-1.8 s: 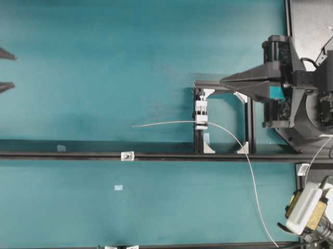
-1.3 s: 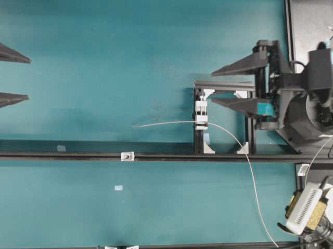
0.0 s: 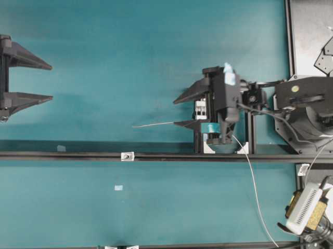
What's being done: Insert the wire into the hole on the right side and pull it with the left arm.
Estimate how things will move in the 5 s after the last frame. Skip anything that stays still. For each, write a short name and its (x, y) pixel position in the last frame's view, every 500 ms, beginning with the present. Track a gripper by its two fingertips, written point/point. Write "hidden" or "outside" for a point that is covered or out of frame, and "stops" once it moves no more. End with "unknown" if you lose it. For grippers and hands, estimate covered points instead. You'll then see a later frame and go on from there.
thin white wire: (238, 141) (238, 141) (238, 141) (238, 141) (238, 141) (236, 143) (230, 147) (231, 150) (240, 153) (238, 159) (230, 165)
robot's left gripper: (51, 67)/(52, 103) (51, 65)/(52, 102) (51, 62)/(52, 99) (50, 63)/(52, 99) (50, 63)/(52, 99) (50, 63)/(52, 99) (48, 66)/(50, 101) (54, 82)/(53, 117) (78, 110)/(73, 144) (90, 127)/(84, 160) (102, 133)/(95, 166)
robot's right gripper: (177, 125)/(177, 100) (163, 129)/(164, 105) (156, 133)/(157, 109) (151, 130)/(153, 107) (150, 128)/(151, 110) (150, 119)/(150, 119) (155, 116)/(155, 116) (169, 111)/(169, 111) (186, 131)/(186, 131) (182, 152)/(182, 151) (170, 161)/(170, 161)

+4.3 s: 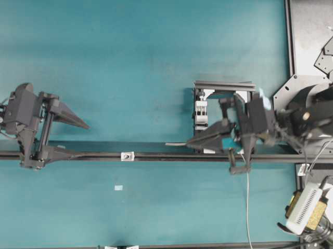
thin white wire: (241, 157) (233, 163) (225, 169) (217, 176) (214, 177) (207, 178) (205, 178) (203, 178) (201, 178) (195, 178) (190, 178)
robot's left gripper: (87, 124)/(80, 158) (97, 131)/(90, 164) (107, 132)/(101, 164) stops
robot's right gripper: (192, 143)/(192, 143) (169, 164)/(169, 164) (171, 157)/(171, 157) (168, 157)/(168, 157) (165, 159)/(165, 159) (159, 158)/(159, 158) (158, 158)/(158, 158) (158, 158)/(158, 158) (155, 158)/(155, 158) (149, 158)/(149, 157) (145, 157)/(145, 157)

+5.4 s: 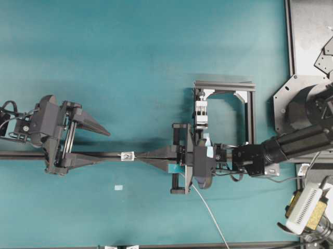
thin white wire: (187, 178) (183, 178) (183, 178) (183, 178) (183, 178) (183, 178) (183, 178) (183, 179) (174, 179) (164, 175) (158, 172)
robot's left gripper: (109, 132)/(102, 165) (112, 134)/(107, 167) (115, 135)/(111, 167) (113, 152)/(113, 156) (114, 160)/(114, 161) (116, 161)/(115, 162) (115, 162)/(115, 162) (115, 162)/(115, 162) (107, 159)/(107, 159) (83, 151)/(83, 151) (56, 147)/(56, 147)
robot's right gripper: (141, 158)/(141, 158) (137, 158)/(137, 158) (137, 159)/(137, 159) (137, 159)/(137, 159) (137, 159)/(137, 159) (137, 159)/(137, 159) (137, 160)/(137, 160) (135, 170)/(136, 151) (137, 178)/(138, 150) stops

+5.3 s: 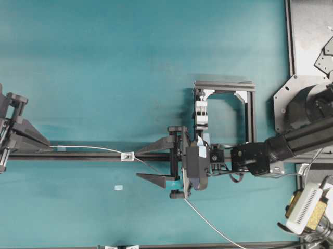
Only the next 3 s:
robot's left gripper: (50, 147)/(50, 147) (54, 148)/(53, 151) (58, 132)/(50, 165) (62, 119)/(56, 151) (68, 106)/(63, 139) (70, 102)/(65, 135) (70, 102)/(66, 135)
robot's right gripper: (138, 178)/(139, 150) (138, 178)/(139, 150) (139, 178)/(139, 150) (146, 173)/(146, 144) (147, 159)/(149, 130) (150, 152)/(153, 124) (150, 153)/(153, 125)

